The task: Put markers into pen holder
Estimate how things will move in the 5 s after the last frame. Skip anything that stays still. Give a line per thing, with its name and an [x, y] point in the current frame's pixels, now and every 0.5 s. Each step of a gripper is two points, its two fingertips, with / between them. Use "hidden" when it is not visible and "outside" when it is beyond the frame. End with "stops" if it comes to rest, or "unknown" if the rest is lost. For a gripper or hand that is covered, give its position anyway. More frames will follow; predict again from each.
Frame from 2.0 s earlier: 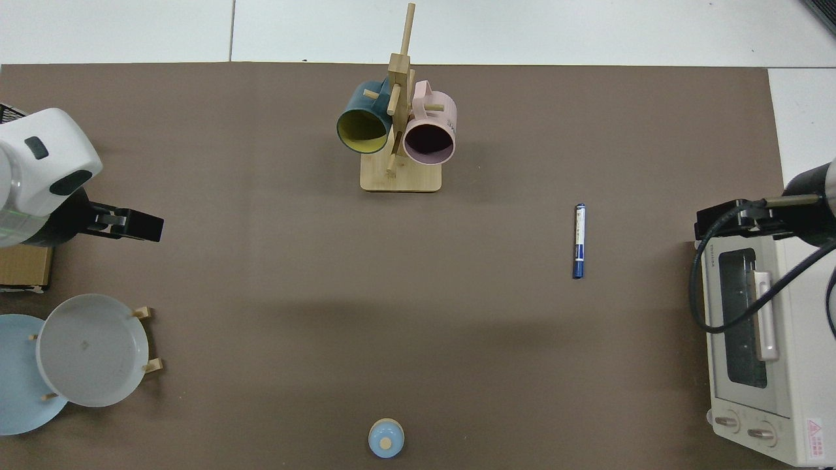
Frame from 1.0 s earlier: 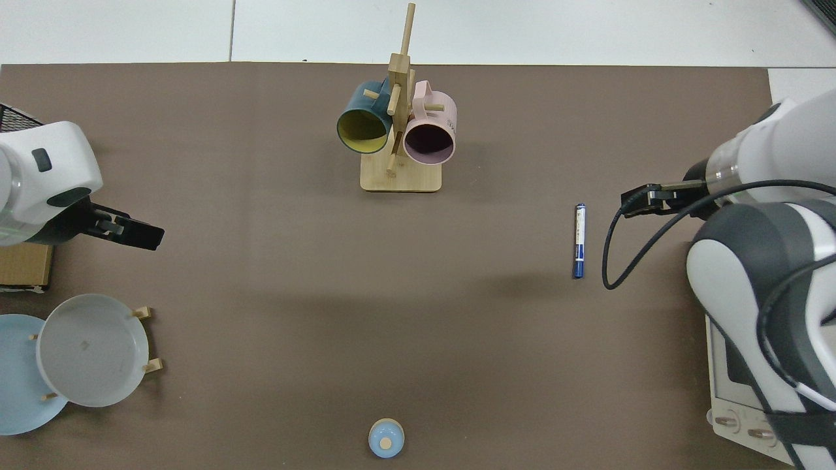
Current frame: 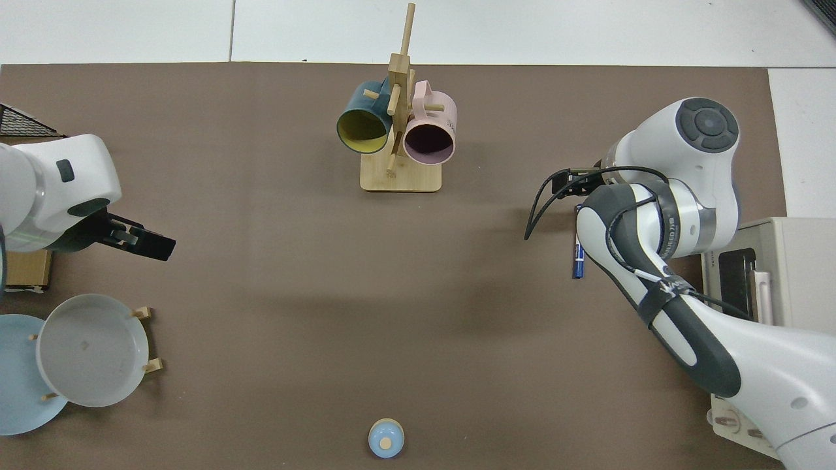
blue and white marker: [579, 240] [579, 240] [577, 240] [570, 238] [549, 242] [493, 258] [437, 290] [404, 302] [399, 303] [393, 298] [381, 300]
robot's left gripper: [169, 248]/[110, 226] [170, 250]/[111, 228] [171, 251]/[112, 229] [173, 243]/[114, 220] [209, 248]/[161, 207] [267, 259]/[233, 207] [340, 291]/[308, 236] [386, 329]/[356, 274] [390, 336]/[368, 298] [382, 319]/[375, 309] [376, 320]/[370, 309]
robot's right gripper: [607, 198]/[561, 194] [601, 216]/[561, 214] [584, 219]/[575, 218] [578, 215]/[570, 213] [562, 219]/[554, 216] [512, 242]/[504, 235] [460, 279]/[453, 271] [419, 298]/[412, 289] [417, 296]/[410, 288] [413, 291]/[406, 282] [428, 296]/[403, 263]

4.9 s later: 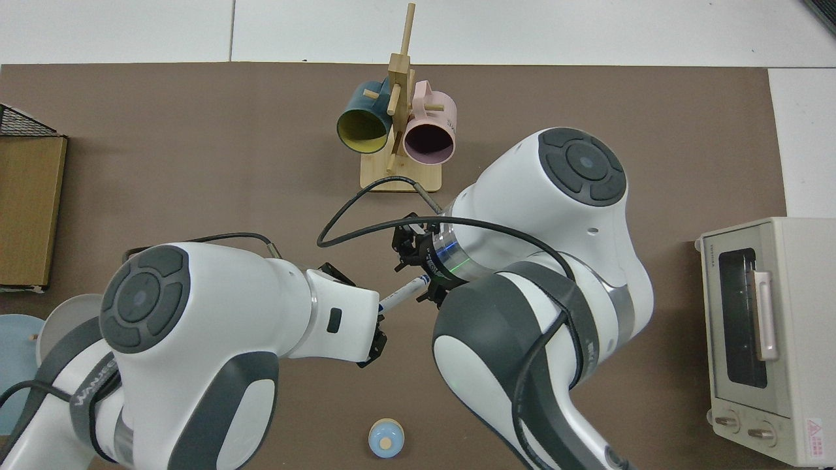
blue and white marker: [389, 302] [354, 295] [302, 276] [175, 250] [58, 223] [0, 198] hidden hidden hidden hidden hidden
robot's left gripper: [381, 320]/[375, 310] [347, 312]/[341, 301] [303, 294]/[296, 284] [173, 268]/[165, 258] [24, 239]/[19, 226] outside outside outside outside outside outside
robot's right gripper: [419, 296]/[401, 272] [519, 284]/[465, 248] [667, 250]/[601, 257] [704, 226]/[637, 238] [728, 223]/[658, 232] [734, 227]/[666, 233] stops

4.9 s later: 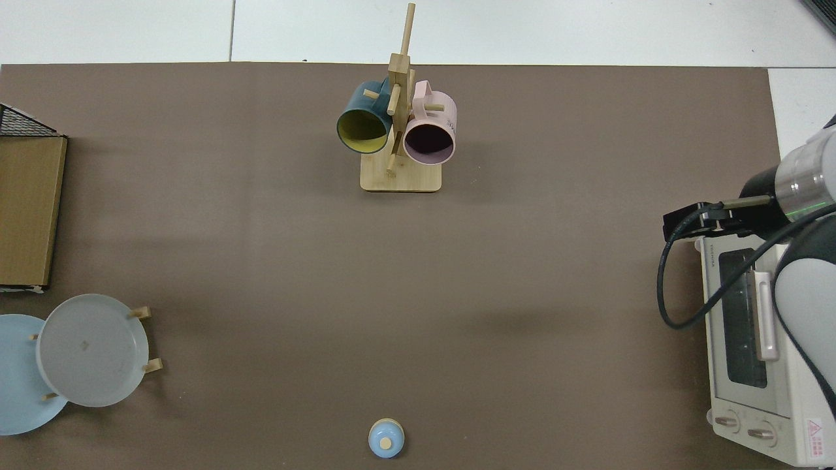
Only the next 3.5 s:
robot's left gripper: outside outside [113, 210]/[50, 175] [157, 199]/[88, 195] [169, 205]/[98, 202] [170, 209]/[97, 208] [170, 214]/[97, 215] [173, 219]/[101, 220]

